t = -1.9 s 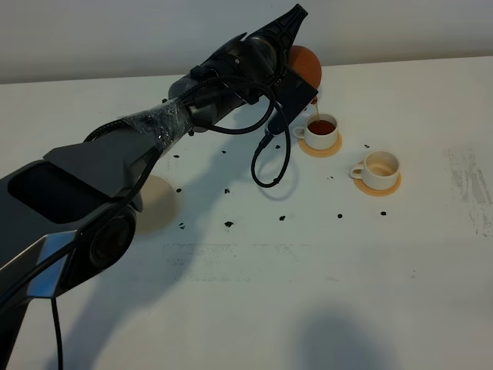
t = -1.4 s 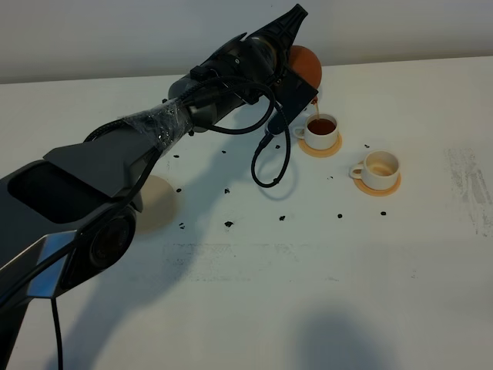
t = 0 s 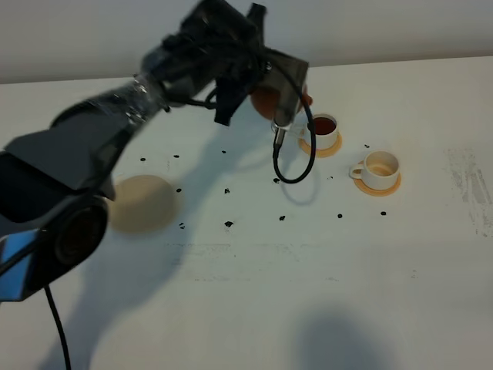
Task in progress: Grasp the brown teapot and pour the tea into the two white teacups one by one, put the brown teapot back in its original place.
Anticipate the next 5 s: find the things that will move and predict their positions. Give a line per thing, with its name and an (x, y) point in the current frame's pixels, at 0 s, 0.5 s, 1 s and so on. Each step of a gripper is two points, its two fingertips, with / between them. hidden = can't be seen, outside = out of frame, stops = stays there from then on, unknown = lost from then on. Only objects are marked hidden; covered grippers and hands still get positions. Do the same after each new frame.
brown clay teapot: (277, 95) (259, 121) (262, 130) (259, 144) (253, 158) (241, 168) (253, 166) (258, 164) (260, 172) (288, 158) (307, 143)
black robot gripper: (247, 89)/(247, 83) (228, 124)/(226, 117) (231, 142)/(226, 136) (229, 160)/(223, 154) (223, 175)/(217, 170) (209, 190)/(204, 184) (230, 194)/(224, 189) (238, 191)/(232, 187) (241, 197)/(235, 193) (263, 183)/(256, 180) (279, 162)/(273, 158)

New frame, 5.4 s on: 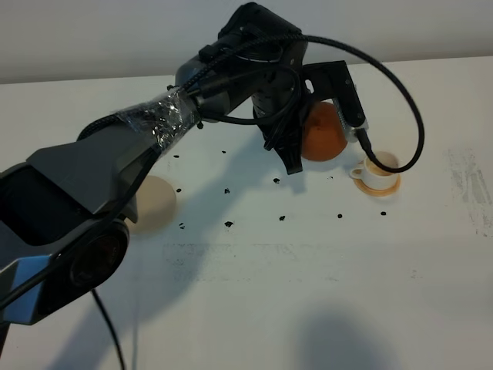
brown clay teapot: (318, 132) (328, 126) (337, 120) (346, 114) (350, 111) (354, 107) (357, 106) (360, 107) stops
black robot gripper: (290, 143)/(287, 137) (300, 132)/(297, 127) (310, 122)/(307, 116) (320, 111)/(318, 105) (328, 102)/(325, 99) (336, 94)/(331, 93) (342, 89)/(337, 90) (348, 88)/(343, 89) (349, 86)/(344, 87) (351, 83)/(344, 84) (353, 82)/(347, 83)

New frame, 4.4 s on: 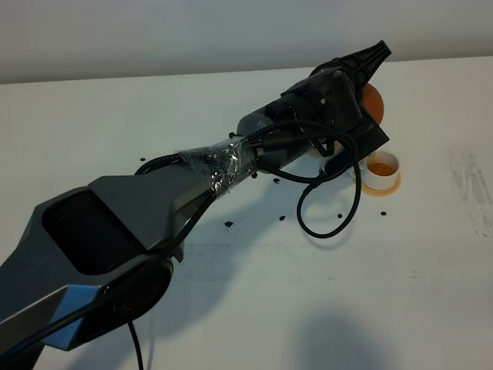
brown clay teapot: (358, 105) (360, 104) (361, 103) (361, 101) (360, 101) (361, 100) (363, 99) (366, 101) (367, 104) (363, 114) (351, 132)
black robot gripper: (350, 83)/(344, 85) (352, 82)/(346, 83) (354, 80)/(348, 82) (355, 79)/(348, 80) (355, 78)/(349, 79) (356, 77)/(350, 78) (359, 76)/(352, 78) (361, 77)/(355, 79) (362, 81)/(356, 83) (353, 93)/(348, 94) (334, 118)/(330, 117)

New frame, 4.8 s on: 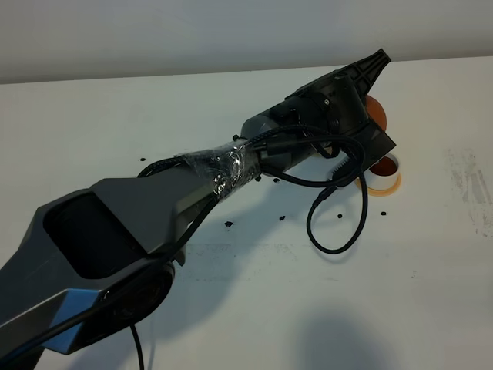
brown clay teapot: (360, 119) (340, 146) (319, 172) (311, 196) (309, 205) (305, 211) (258, 201) (164, 179) (108, 194) (120, 203) (123, 201)
black robot gripper: (349, 99)/(344, 100) (319, 138)/(315, 136) (288, 178)/(286, 172) (280, 215)/(275, 210) (279, 225)/(273, 220) (276, 231)/(270, 227) (228, 227)/(221, 222) (142, 213)/(134, 209) (88, 232)/(80, 229) (105, 237)/(97, 234) (107, 234)/(100, 231)

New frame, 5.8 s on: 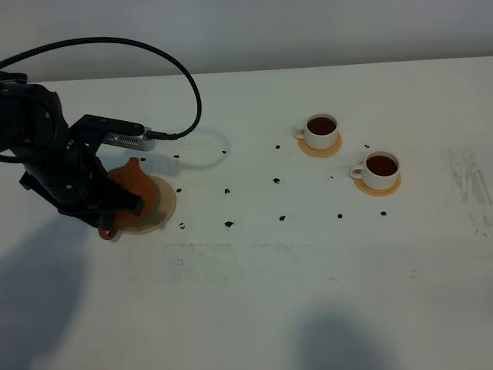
black robot gripper: (110, 229)/(102, 226) (113, 227)/(101, 224) (113, 225)/(96, 219) (101, 211)/(80, 203) outside outside outside outside outside outside outside

